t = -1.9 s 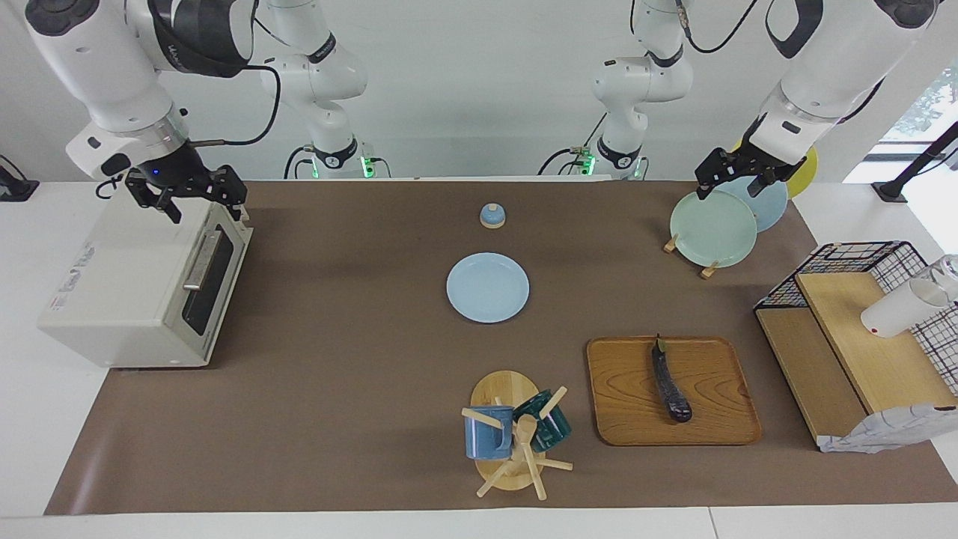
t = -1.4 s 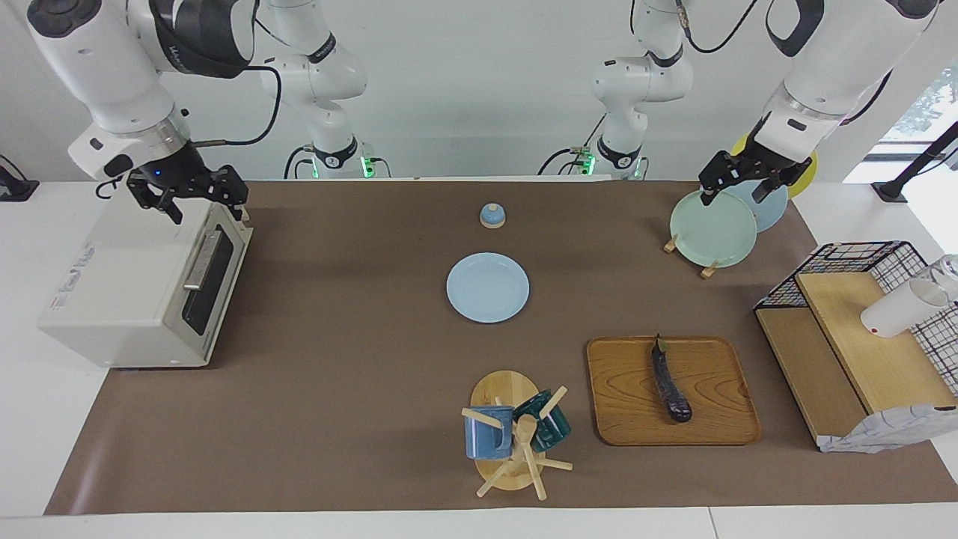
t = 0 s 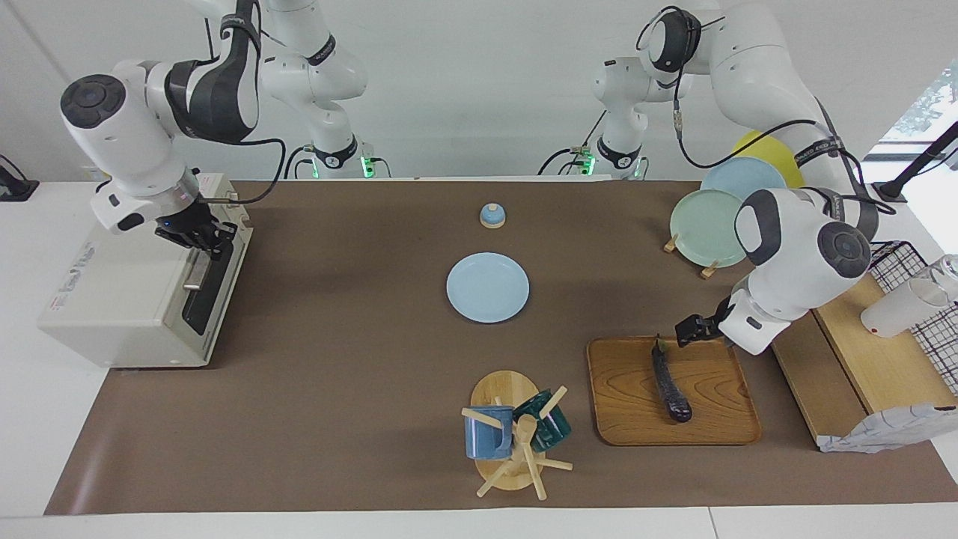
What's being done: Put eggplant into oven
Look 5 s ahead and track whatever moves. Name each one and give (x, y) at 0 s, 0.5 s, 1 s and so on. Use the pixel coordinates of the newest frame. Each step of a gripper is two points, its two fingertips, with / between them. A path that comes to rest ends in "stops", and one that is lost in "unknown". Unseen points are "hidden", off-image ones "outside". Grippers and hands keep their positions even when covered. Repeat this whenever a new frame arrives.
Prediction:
dark purple eggplant: (669, 383) (669, 383) (669, 383) (669, 383) (672, 377) (644, 348) (554, 292) (490, 276) (488, 282) stops
oven door with glass window: (211, 280) (211, 280) (228, 286) (251, 296) (258, 300) stops
robot's left gripper: (684, 345)/(727, 344) (681, 368)/(725, 369) (670, 383)/(714, 386) (648, 387)/(690, 390) (657, 389)/(677, 390) (656, 344)/(670, 344) (529, 287)/(543, 286) (476, 279)/(489, 279) (477, 285)/(490, 285) (518, 285)/(561, 284) (644, 262)/(691, 263)
robot's right gripper: (216, 257)/(216, 257) (208, 259)/(209, 259) (246, 268)/(246, 268) (291, 295)/(291, 295) (304, 308)/(305, 308) (338, 297)/(340, 298) (300, 278)/(323, 281) (285, 268)/(312, 272) (289, 266)/(318, 268) (338, 270)/(371, 270) (485, 270)/(517, 270)

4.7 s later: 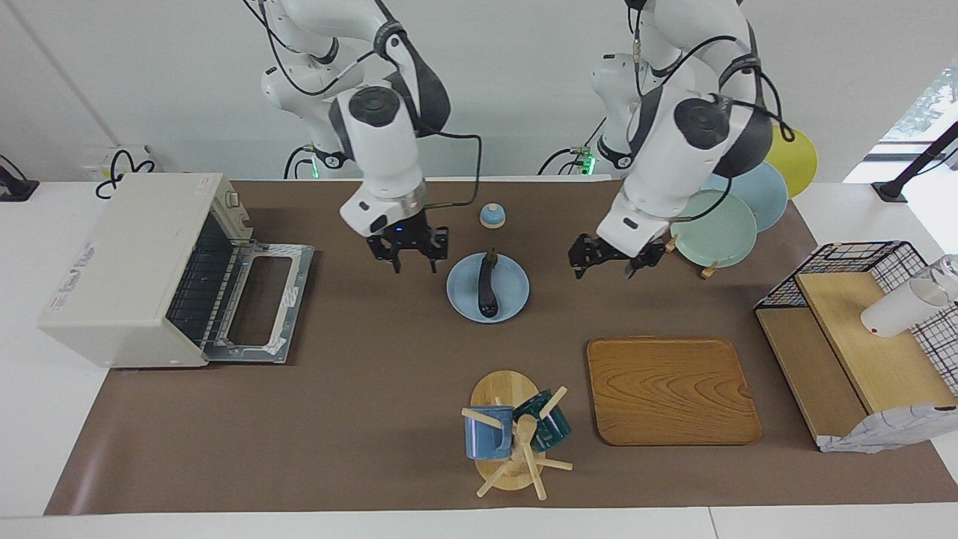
dark purple eggplant: (488, 284) (488, 284) (488, 284) (488, 284) (484, 283) (443, 289) (319, 305) (218, 296) (183, 290) (197, 283) (196, 283)
light blue plate: (488, 287) (488, 287) (488, 287) (488, 287) (484, 286) (452, 289) (331, 305) (234, 295) (201, 289) (211, 285) (211, 284)
robot's left gripper: (579, 276)/(624, 276) (681, 243)/(729, 243) (707, 210)/(754, 208) (703, 211)/(751, 208) (702, 210)/(750, 208) (704, 211)/(752, 208) (702, 209)/(751, 206) (705, 208)/(753, 206) stops
robot's right gripper: (396, 271)/(430, 271) (522, 287)/(552, 286) (522, 292)/(545, 291) (513, 292)/(534, 291) (522, 289)/(524, 289) (498, 282)/(499, 282) (373, 299)/(374, 299) (276, 288)/(278, 288) (242, 284)/(243, 284) (247, 282)/(256, 282) (304, 291)/(305, 291)

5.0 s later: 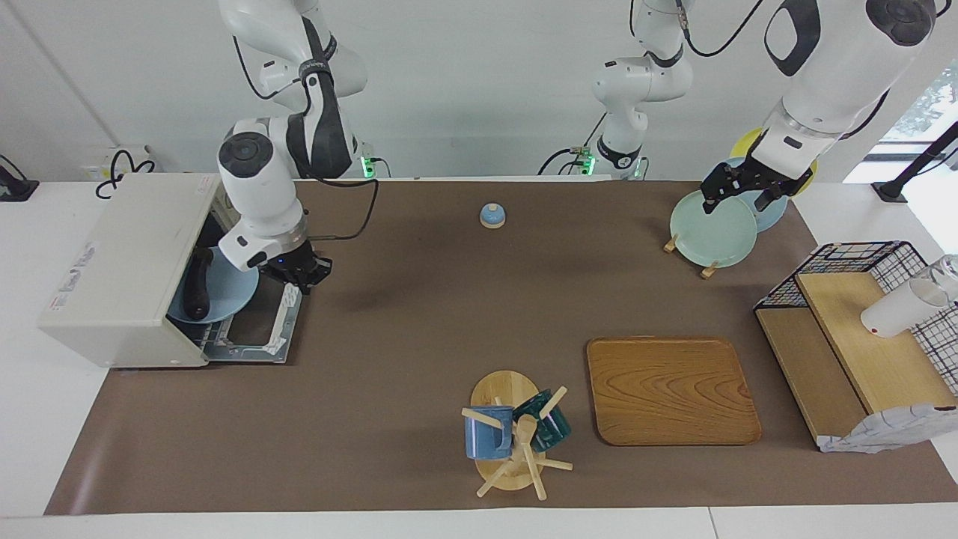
light blue plate: (211, 284) (211, 284) (209, 284) (197, 281) (174, 281) stops
oven door with glass window: (260, 302) (260, 302) (259, 301) (243, 294) (211, 280) stops
robot's right gripper: (306, 292)/(306, 292) (316, 307)/(316, 307) (304, 309)/(304, 309) (279, 289)/(279, 289) (204, 261)/(204, 261) (192, 223)/(221, 221) (185, 214)/(239, 212) (186, 216)/(240, 215) (183, 217)/(237, 215) (175, 218)/(229, 217) (172, 218)/(227, 218)

